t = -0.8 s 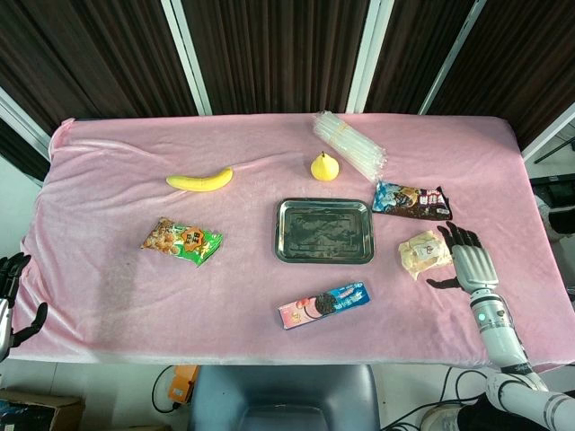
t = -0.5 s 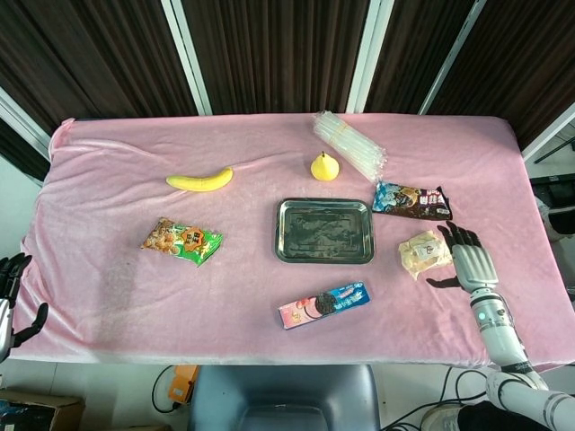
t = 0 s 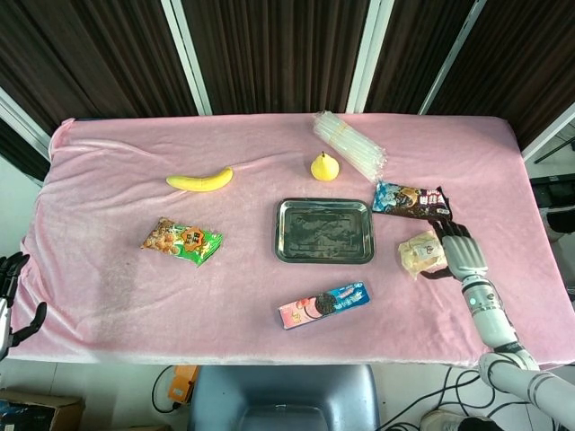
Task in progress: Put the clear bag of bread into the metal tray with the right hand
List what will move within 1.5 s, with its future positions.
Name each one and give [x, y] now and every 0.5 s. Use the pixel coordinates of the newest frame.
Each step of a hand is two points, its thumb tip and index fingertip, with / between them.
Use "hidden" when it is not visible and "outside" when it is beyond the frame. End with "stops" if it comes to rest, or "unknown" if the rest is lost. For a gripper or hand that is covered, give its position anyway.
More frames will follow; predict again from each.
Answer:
clear bag of bread: [422, 253] [416, 254] [403, 244] [341, 226]
right hand: [421, 273]/[430, 221] [403, 266]/[409, 232] [391, 242]/[395, 219] [355, 233]/[357, 184]

